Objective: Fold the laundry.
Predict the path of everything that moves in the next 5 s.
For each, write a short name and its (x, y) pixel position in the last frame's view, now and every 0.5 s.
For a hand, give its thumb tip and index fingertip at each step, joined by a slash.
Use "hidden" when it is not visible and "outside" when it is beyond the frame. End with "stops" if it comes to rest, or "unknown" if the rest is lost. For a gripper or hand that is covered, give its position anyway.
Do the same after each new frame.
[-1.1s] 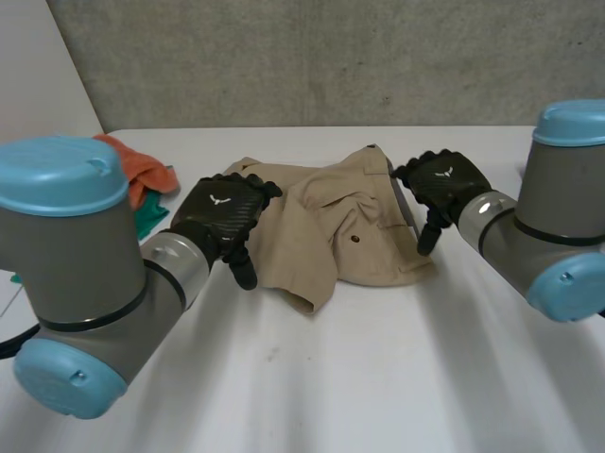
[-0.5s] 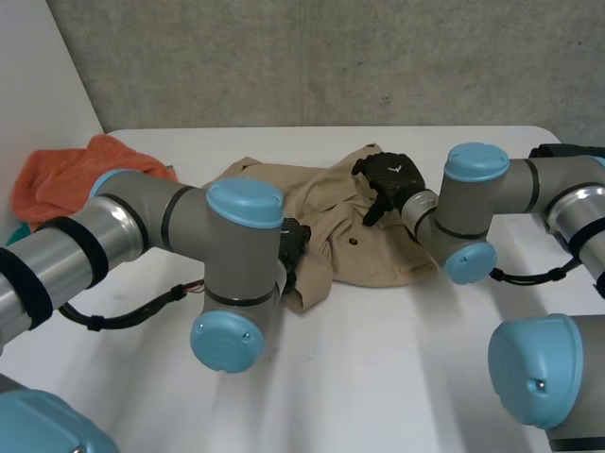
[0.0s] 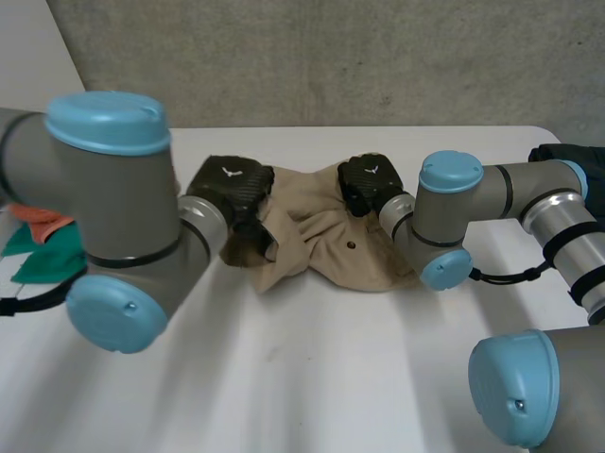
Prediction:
khaki shorts: (315, 225) (298, 220) (301, 217) (297, 202) (300, 211) (310, 236) (313, 248) (303, 216) (292, 151) (305, 247) (310, 246)
left robot hand: (265, 243)/(268, 203) (197, 210)/(205, 184) (245, 187)/(257, 146) (214, 159)/(227, 117) (197, 180)/(214, 126) (191, 235)/(211, 159) (215, 299)/(231, 225) (207, 238)/(219, 214) (163, 108)/(178, 82) (184, 274)/(214, 208) (172, 298)/(195, 247)
right robot hand: (357, 212)/(345, 193) (408, 288)/(375, 260) (367, 231)/(341, 172) (374, 169)/(355, 140) (393, 173)/(368, 140) (422, 222)/(381, 162) (440, 254)/(386, 199) (422, 216)/(391, 183) (421, 149)/(395, 98) (443, 288)/(398, 231) (420, 283)/(389, 237)

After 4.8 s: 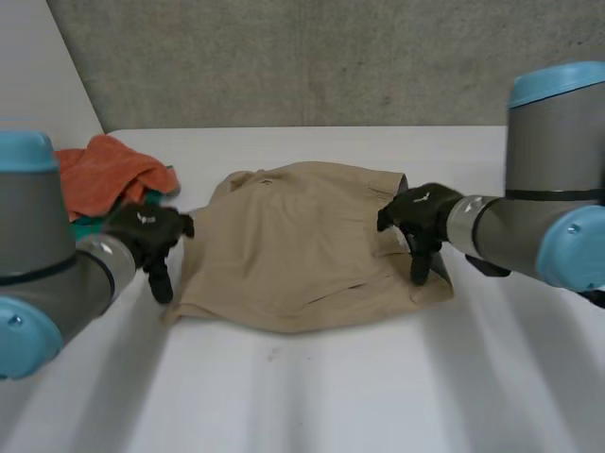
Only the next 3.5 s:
khaki shorts: (307, 248) (314, 243) (326, 270) (314, 263) (325, 305) (324, 287) (317, 251) (312, 223)
left robot hand: (164, 299)/(190, 232) (183, 296)/(203, 268) (183, 292)/(209, 263) (177, 262)/(199, 234) (165, 386)/(221, 357) (164, 383)/(218, 353) (165, 339)/(208, 308) (166, 303)/(199, 273)
right robot hand: (418, 280)/(381, 226) (423, 286)/(400, 254) (454, 306)/(423, 263) (434, 347)/(406, 304) (473, 369)/(432, 336) (471, 341)/(432, 311) (454, 303)/(422, 272) (441, 272)/(413, 242)

